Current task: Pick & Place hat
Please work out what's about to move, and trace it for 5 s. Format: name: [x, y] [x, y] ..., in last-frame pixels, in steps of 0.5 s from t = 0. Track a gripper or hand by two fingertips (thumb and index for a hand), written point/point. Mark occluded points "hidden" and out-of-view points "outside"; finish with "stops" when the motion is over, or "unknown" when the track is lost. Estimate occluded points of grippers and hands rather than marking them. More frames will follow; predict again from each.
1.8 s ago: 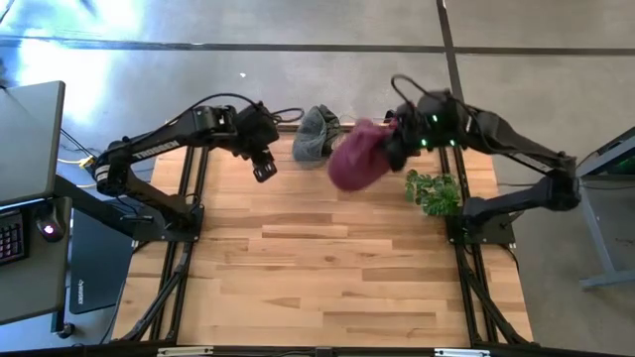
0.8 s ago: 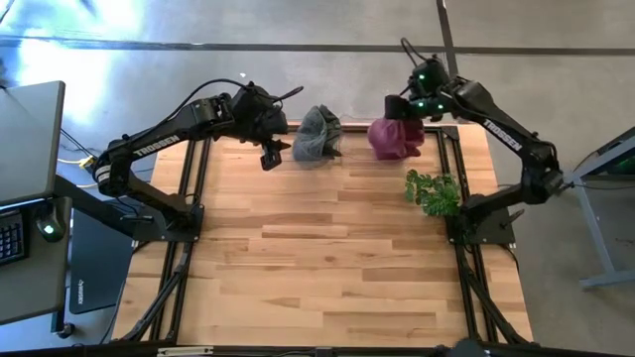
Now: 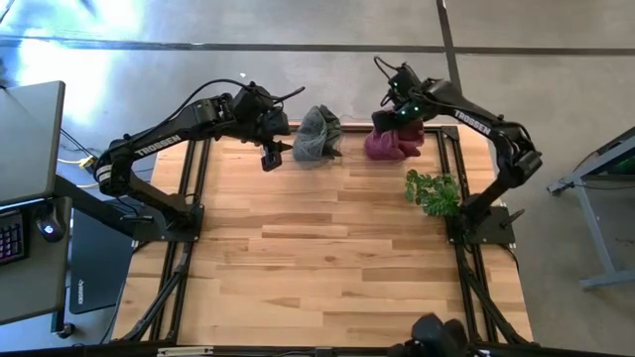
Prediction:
robot's left gripper: [290, 135]/[292, 147] [289, 136]/[291, 148] [292, 136]/[294, 148] [292, 137]/[294, 149] [292, 137]/[295, 149] [291, 133]/[294, 144] [293, 128]/[298, 138] [302, 150]/[308, 159] [304, 175]/[309, 185] [260, 172]/[265, 182] [236, 183]/[236, 185]
robot's right gripper: [386, 125]/[390, 124] [403, 107]/[415, 105] [369, 117]/[370, 117] [387, 112]/[388, 112] [395, 143]/[395, 143] [405, 130]/[405, 130] [409, 161]/[409, 161] [412, 205]/[412, 205] [407, 205]/[407, 205] [400, 203]/[400, 203] [400, 204]/[400, 203]

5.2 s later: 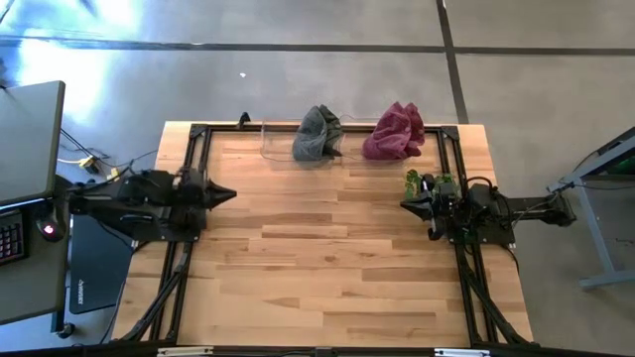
robot's left gripper: [236, 192]/[236, 193] [245, 206]/[245, 206] [251, 219]/[251, 219] [254, 219]/[254, 219] [253, 218]/[253, 219] [252, 214]/[252, 214] [253, 204]/[253, 204] stops

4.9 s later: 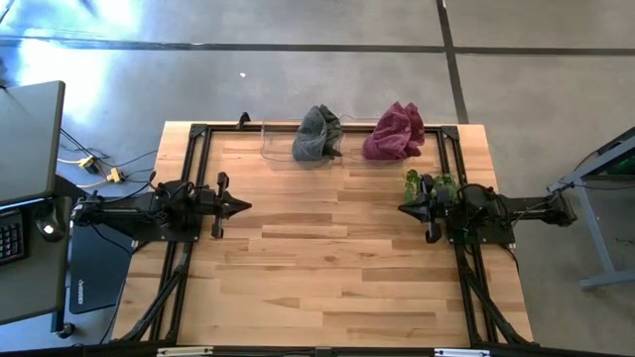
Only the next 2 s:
human hand: outside outside [6, 258]/[18, 246] [16, 223]/[29, 210] [22, 228]/[35, 213]

